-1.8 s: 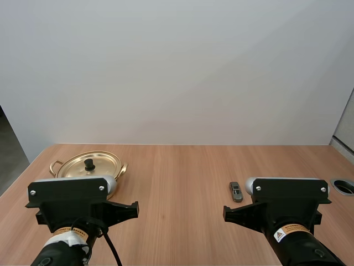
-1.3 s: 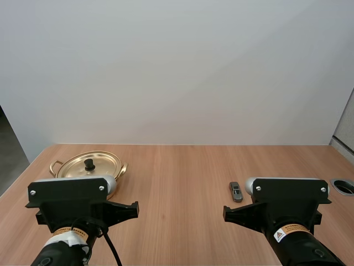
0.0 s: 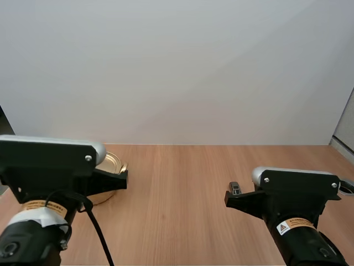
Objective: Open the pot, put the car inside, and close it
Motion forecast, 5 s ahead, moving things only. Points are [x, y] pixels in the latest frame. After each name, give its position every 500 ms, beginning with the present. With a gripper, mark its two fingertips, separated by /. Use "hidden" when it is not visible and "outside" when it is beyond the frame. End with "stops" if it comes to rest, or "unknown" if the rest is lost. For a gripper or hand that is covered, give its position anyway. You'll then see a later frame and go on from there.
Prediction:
gold pot lid with black knob: [89, 170] [89, 170] [89, 170] [89, 170] [89, 170] [89, 170] [89, 170] [89, 170] [88, 169] [88, 144] [82, 73]
robot's left gripper: [84, 146]/[84, 146] [68, 139]/[68, 139] [73, 153]/[73, 153] [74, 110]/[74, 110] [78, 132]/[90, 136] [76, 144]/[93, 148] [81, 152]/[97, 156] [77, 161]/[93, 165] [82, 163]/[93, 165] [82, 149]/[92, 151] [73, 49]/[87, 52]
robot's right gripper: [259, 177]/[259, 177] [264, 166]/[264, 166] [285, 148]/[285, 148] [286, 160]/[286, 160] [285, 163]/[285, 163] [286, 165]/[286, 165] [286, 165]/[286, 165] [286, 166]/[286, 166] [286, 166]/[286, 166] [285, 166]/[285, 166] [276, 158]/[276, 158]

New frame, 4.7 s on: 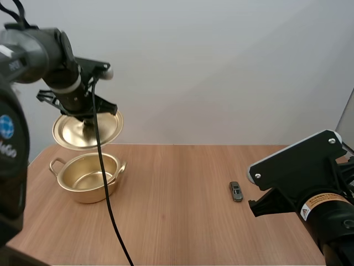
gold pot lid with black knob: [88, 128] [79, 37] hidden hidden hidden hidden hidden hidden hidden hidden hidden
dark gray toy car: [236, 192] [236, 192] [236, 192] [236, 192] [235, 190] [232, 179] [228, 168] [192, 137] [121, 109] [91, 134] [91, 166]
robot's left gripper: [82, 118]/[93, 120] [70, 16]/[86, 20] outside outside outside outside outside outside outside outside outside
robot's right gripper: [285, 166]/[285, 166] [267, 153]/[267, 153] [253, 131]/[253, 131] [231, 159]/[249, 153] [228, 169]/[247, 166] [226, 183]/[243, 179] [229, 193]/[239, 190] [195, 134]/[204, 130] [106, 96]/[116, 89] [83, 144]/[92, 136] [82, 177]/[93, 165]

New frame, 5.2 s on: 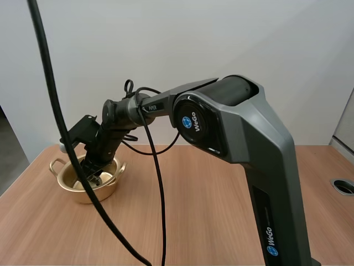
gold pot lid with black knob: hidden [34, 0] [63, 61] [90, 130] [87, 172] [82, 174] [93, 167] [96, 165] [96, 165] [96, 165] [91, 163]
gold two-handled pot: [88, 177] [88, 177] [88, 177] [88, 177] [79, 187] stops
dark gray toy car: [91, 178] [100, 177] [100, 177] [100, 177] hidden [81, 194] stops
robot's left gripper: outside outside [60, 48]/[74, 52] [85, 124]/[95, 126] [79, 179]/[91, 181] [73, 182]/[85, 185] [63, 171]/[78, 175] [78, 158]/[93, 161] [83, 148]/[96, 150] [87, 157]/[100, 159] [88, 157]/[97, 159]
robot's right gripper: [85, 175]/[95, 162] [143, 114]/[143, 114] [210, 63]/[210, 63] [219, 50]/[219, 50] [225, 44]/[225, 44] [227, 42]/[227, 42] [228, 42]/[228, 42] [225, 44]/[225, 44] [225, 44]/[225, 44] [227, 45]/[227, 45] [229, 45]/[229, 45]

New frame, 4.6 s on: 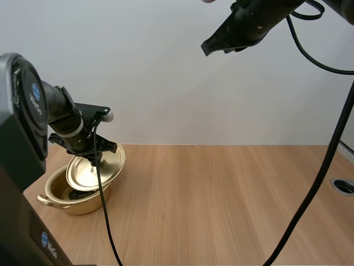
gold pot lid with black knob: [96, 165] [90, 163] [85, 161] [81, 169] [77, 178] stops
robot's left gripper: [86, 155]/[99, 157] [88, 157]/[98, 159] [80, 150]/[90, 153] [71, 159]/[82, 162] [73, 165]/[83, 168] [65, 159]/[89, 162] [81, 142]/[107, 143] [101, 106]/[132, 104] [93, 130]/[127, 131] [91, 159]/[123, 164] [80, 185]/[112, 184]
robot's right gripper: [227, 45]/[227, 45] [229, 45]/[229, 45] [229, 45]/[229, 45] [228, 44]/[228, 44] [228, 44]/[228, 44] [228, 45]/[228, 45] [232, 45]/[232, 45] [238, 33]/[238, 33] [250, 75]/[250, 75] [247, 120]/[247, 120] [253, 160]/[253, 160]

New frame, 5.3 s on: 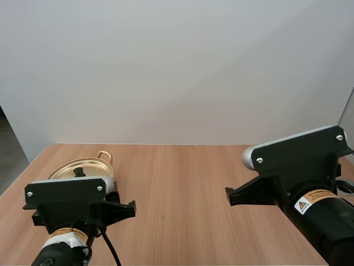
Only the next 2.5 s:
robot's left gripper: [82, 188]/[113, 186] [83, 190]/[114, 186] [83, 190]/[114, 186] [83, 190]/[114, 186] [99, 189]/[100, 189] [99, 189]/[99, 189]
robot's right gripper: [256, 160]/[256, 160] [264, 160]/[264, 160] [254, 176]/[254, 176] [246, 195]/[246, 195] stops

